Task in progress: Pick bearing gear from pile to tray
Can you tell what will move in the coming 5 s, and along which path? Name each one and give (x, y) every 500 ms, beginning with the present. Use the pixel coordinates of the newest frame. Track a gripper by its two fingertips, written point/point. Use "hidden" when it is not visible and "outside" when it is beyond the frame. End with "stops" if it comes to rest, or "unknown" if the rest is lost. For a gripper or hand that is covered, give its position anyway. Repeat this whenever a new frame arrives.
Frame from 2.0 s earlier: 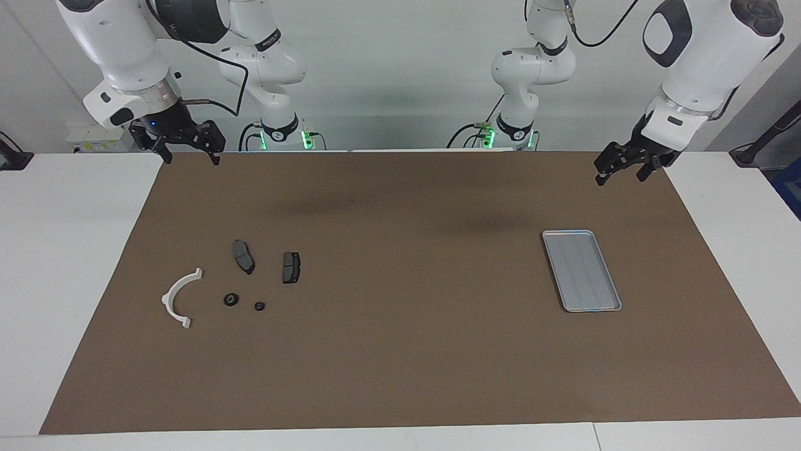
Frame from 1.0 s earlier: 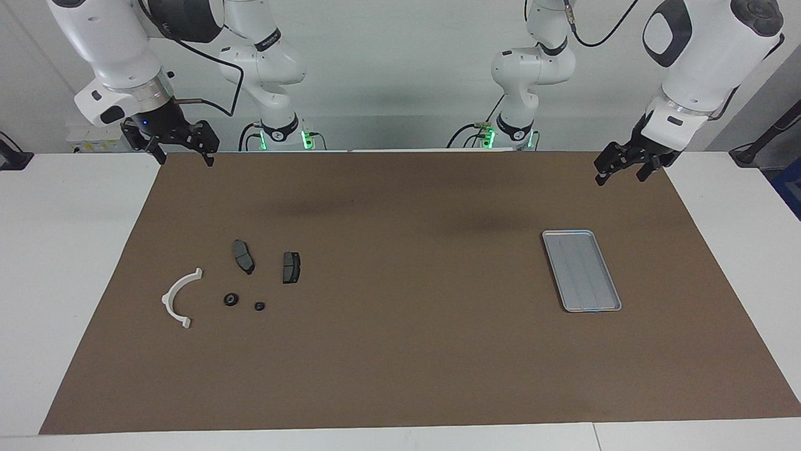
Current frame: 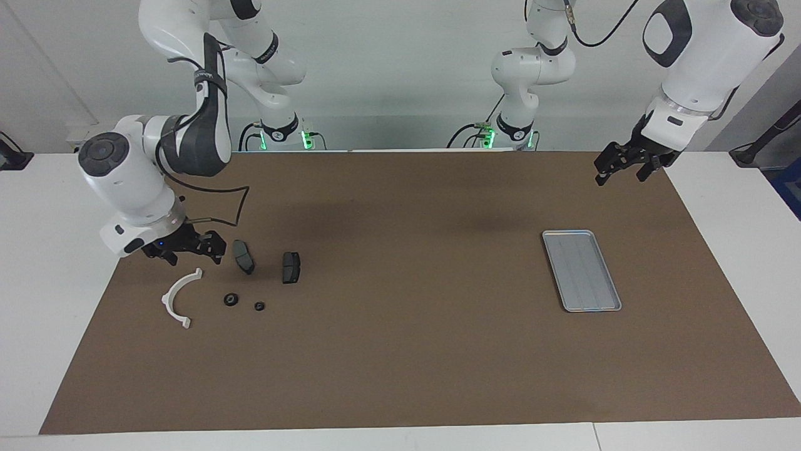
larger black bearing gear: (230, 299) (230, 299) (230, 299) (230, 299) (230, 299) (230, 299) (230, 299) (230, 299) (253, 282) (342, 244) (412, 219)
robot's right gripper: (177, 263)/(218, 262) (187, 286)/(226, 284) (193, 294)/(231, 292) (201, 300)/(238, 298) (212, 300)/(249, 297) (213, 299)/(250, 295) (215, 298)/(247, 294) (226, 298)/(239, 297) (247, 279)/(262, 278) (357, 232)/(371, 234) (407, 218)/(420, 219)

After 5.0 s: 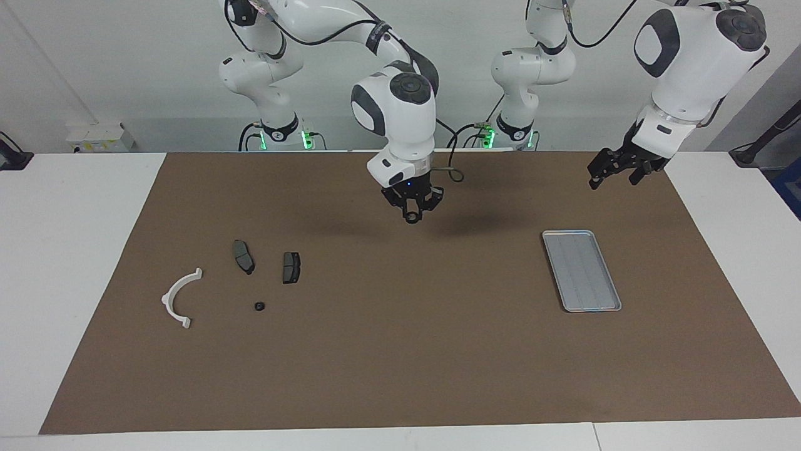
larger black bearing gear: (412, 218) (411, 234) (409, 242) (405, 246) stops
robot's left gripper: (595, 186)/(632, 182) (594, 187)/(631, 183) (591, 192)/(627, 186) (581, 193)/(617, 189) (577, 193)/(614, 189) (552, 194)/(588, 188) (455, 226)/(488, 216) (400, 263)/(430, 250) (393, 262)/(421, 248) (386, 258)/(413, 244) (384, 255)/(410, 242)
robot's right gripper: (406, 216)/(419, 218) (407, 235)/(419, 236) (404, 244)/(416, 245) (399, 246)/(410, 248) (397, 247)/(411, 248) (358, 252)/(394, 255) (243, 280)/(283, 277) (229, 296)/(268, 292) (236, 304)/(273, 300) stops

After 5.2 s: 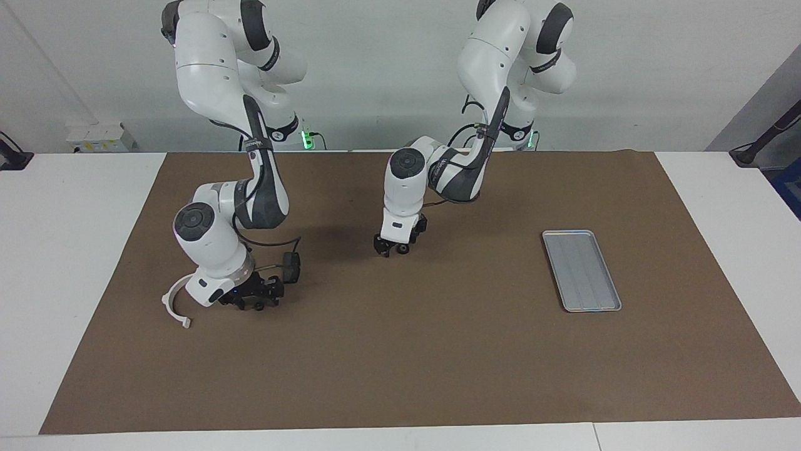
larger black bearing gear: (403, 248) (403, 248) (403, 248) (403, 248) (415, 249) (472, 238) (546, 226) (566, 235) (569, 243) stops
smaller black bearing gear: (259, 306) (259, 306) (259, 306) (249, 294) (242, 284) (288, 258) (368, 222) (401, 225) (409, 234) (403, 240) (402, 242)
robot's left gripper: (385, 255)/(409, 243) (391, 254)/(408, 245) (391, 254)/(408, 245) (395, 252)/(405, 247) (409, 252)/(419, 247) (469, 237)/(480, 233) (542, 227)/(554, 225) (563, 237)/(574, 235) (562, 246)/(573, 244) stops
robot's right gripper: (244, 307)/(275, 303) (255, 307)/(269, 305) (257, 307)/(266, 306) (245, 294)/(255, 293) (238, 283)/(249, 282) (273, 262)/(283, 261) (369, 217)/(378, 219) (397, 228)/(406, 229) (405, 235)/(413, 237) (399, 242)/(408, 243) (396, 243)/(408, 244)

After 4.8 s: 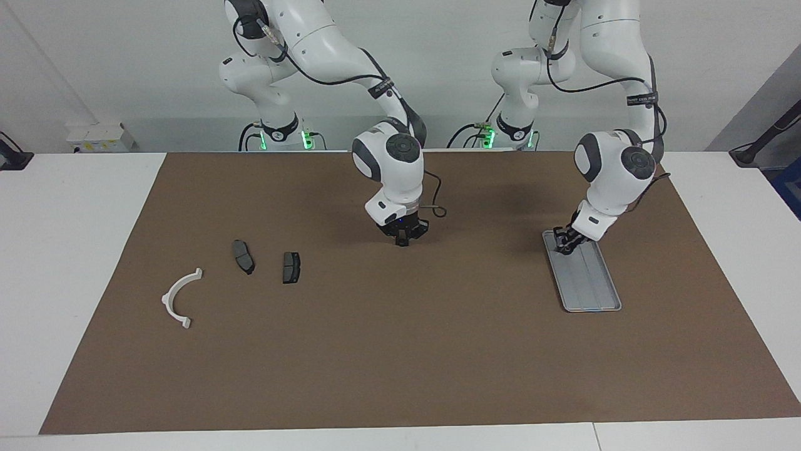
robot's left gripper: (560, 250)/(571, 249) (557, 250)/(575, 247) (564, 243)/(584, 240) (489, 238)/(508, 232) (407, 229)/(429, 221) (393, 246)/(415, 238) stops
robot's right gripper: (398, 243)/(406, 244) (387, 239)/(416, 243) (346, 237)/(383, 242) (253, 214)/(296, 213) (202, 172)/(249, 171) (195, 160)/(241, 155) (193, 159)/(239, 154) (182, 160)/(227, 156) (175, 160)/(220, 156) (172, 160)/(217, 158) (164, 159)/(210, 159)

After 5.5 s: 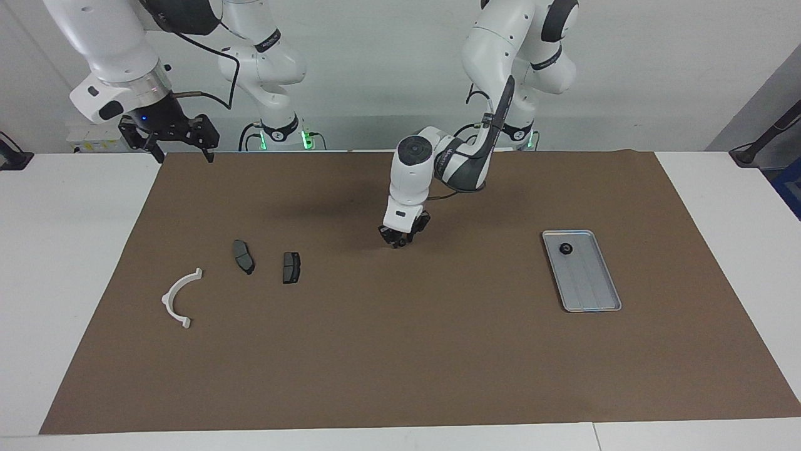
smaller black bearing gear: (402, 242) (404, 241) (406, 241) (465, 231) (539, 245) (589, 256) (594, 268) (591, 273) stops
robot's left gripper: (393, 247)/(406, 241) (396, 246)/(403, 243) (405, 243)/(412, 240) (463, 233)/(471, 230) (537, 247)/(545, 244) (589, 259)/(597, 258) (591, 271)/(599, 269) (591, 275)/(598, 274) (587, 279)/(595, 277) (582, 279)/(605, 276) (601, 256)/(634, 251)

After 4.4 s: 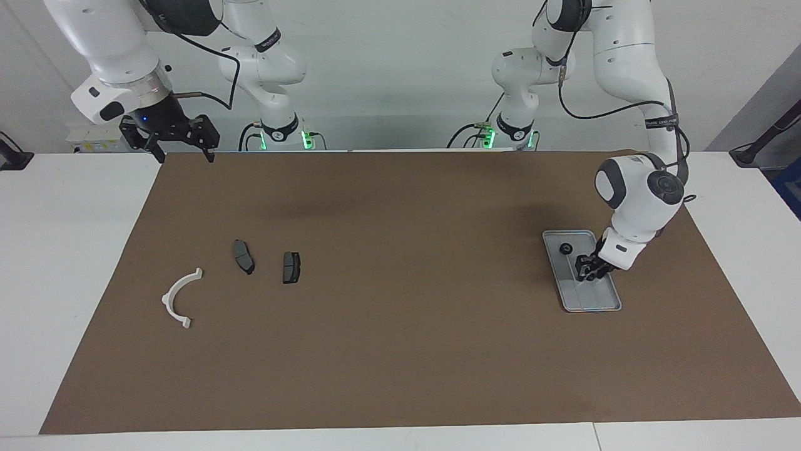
robot's left gripper: (583, 279)/(601, 276) (596, 264)/(629, 259) (610, 217)/(646, 212) (612, 169)/(648, 164) (607, 173)/(644, 170) (607, 176)/(645, 172) (606, 169)/(644, 166) (608, 172)/(647, 169) stops

